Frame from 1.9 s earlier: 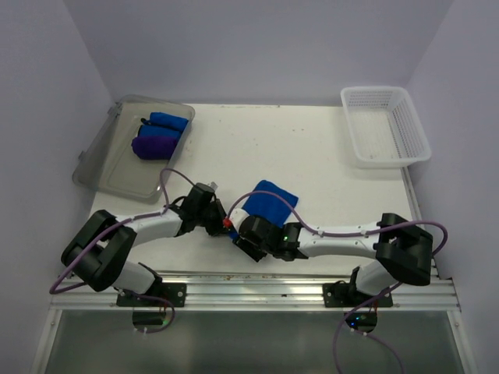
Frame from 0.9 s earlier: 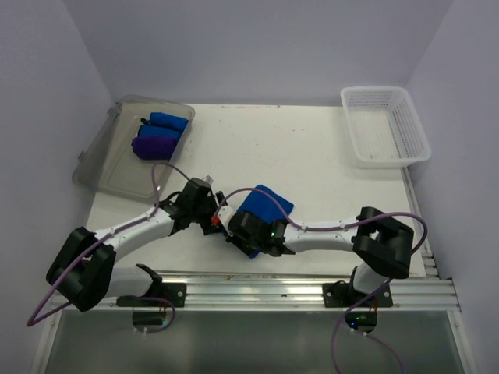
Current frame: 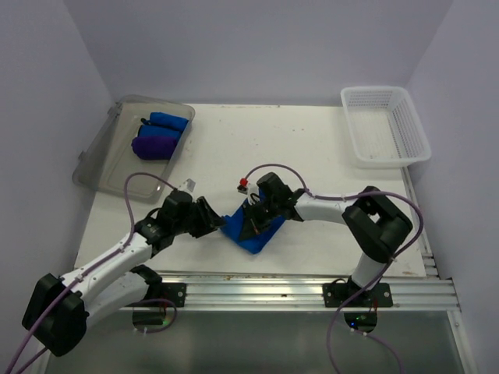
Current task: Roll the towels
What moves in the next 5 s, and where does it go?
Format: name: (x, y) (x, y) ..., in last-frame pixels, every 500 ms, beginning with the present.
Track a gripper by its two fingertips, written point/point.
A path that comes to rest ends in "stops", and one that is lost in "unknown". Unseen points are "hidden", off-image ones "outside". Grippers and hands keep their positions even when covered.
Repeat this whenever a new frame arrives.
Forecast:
robot's left gripper: (217, 226)/(225, 222) (228, 225)/(233, 222) (233, 222)/(238, 220) stops
robot's right gripper: (240, 239)/(240, 239) (242, 241)/(242, 241) (243, 237)/(249, 235) (250, 238)/(261, 231) (256, 243)/(258, 242) (253, 244)/(253, 244) (253, 250)/(255, 249) (253, 242)/(262, 234) (246, 247)/(255, 233) (243, 248)/(251, 234) (240, 252)/(248, 238)

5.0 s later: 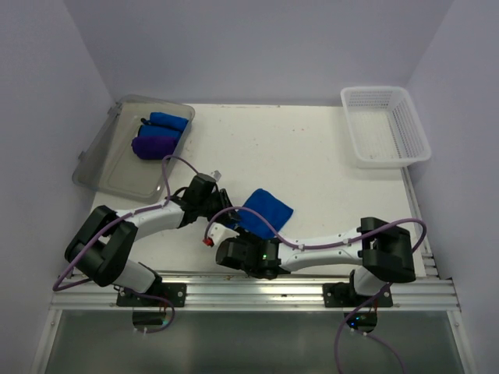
blue towel: (258, 221) (258, 221) (257, 220) (252, 222) (252, 226) (254, 231) stops
robot's left gripper: (234, 220)/(240, 218) (234, 220)/(240, 218) (229, 216)/(243, 211) (207, 221)/(226, 211) (213, 232)/(230, 221) (229, 233)/(241, 225) (230, 231)/(240, 225) (229, 233)/(238, 227) (223, 228)/(242, 218) (227, 229)/(245, 219) (236, 228)/(244, 224)
robot's right gripper: (240, 253)/(248, 238) (245, 249)/(254, 234) (247, 238)/(251, 234) (242, 241)/(246, 238) (240, 243)/(243, 241) (239, 244)/(242, 244) (244, 238)/(257, 231) (242, 256)/(252, 241) (251, 243)/(254, 240) (248, 246)/(251, 245) (251, 244)/(260, 241)

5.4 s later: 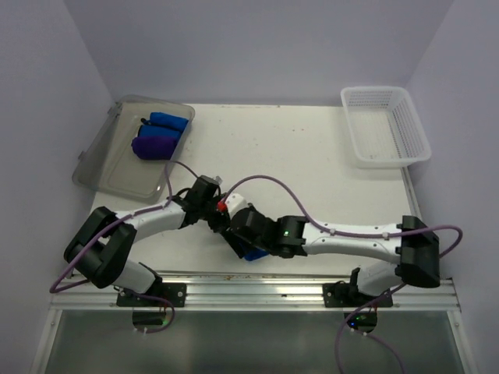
blue towel: (253, 235) (252, 233) (253, 232) (249, 235) (245, 240) (245, 238) (245, 237) (246, 232) (243, 235) (241, 236) (227, 206)
robot's left gripper: (234, 228)/(242, 224) (233, 228)/(242, 224) (226, 221)/(244, 212) (233, 229)/(249, 222) (236, 230)/(246, 225) (232, 231)/(242, 226) (226, 231)/(241, 223) (228, 224)/(245, 216) (231, 237)/(246, 229) (239, 237)/(247, 233) (228, 213)/(234, 209)
robot's right gripper: (234, 243)/(248, 229) (242, 243)/(247, 238) (253, 239)/(258, 237) (246, 244)/(250, 244) (238, 246)/(251, 242) (226, 252)/(245, 239) (238, 251)/(246, 245) (244, 240)/(251, 238) (239, 245)/(245, 244) (237, 247)/(246, 244) (250, 229)/(269, 220)

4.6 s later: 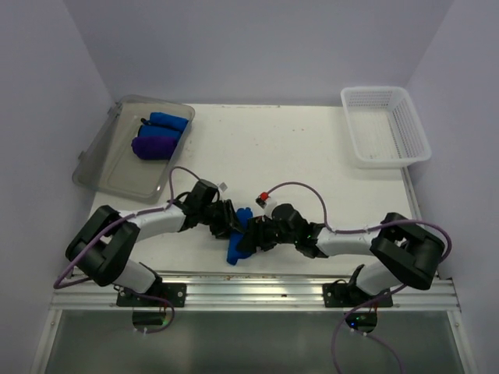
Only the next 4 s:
blue towel: (241, 236) (221, 196) (150, 152) (146, 166) (147, 163) stops
robot's left gripper: (239, 236)/(246, 232) (219, 199)/(226, 195) (143, 150)/(148, 143) (144, 170)/(146, 162) (146, 171)/(147, 163) (147, 162)/(148, 153) (147, 164)/(152, 147) (147, 170)/(156, 148) (136, 165)/(148, 144)
robot's right gripper: (236, 247)/(249, 243) (257, 225)/(277, 216) (266, 229)/(287, 221) (260, 234)/(281, 225) (257, 238)/(278, 229) (253, 239)/(274, 231) (249, 239)/(270, 230) (247, 236)/(268, 228) (248, 234)/(268, 226)

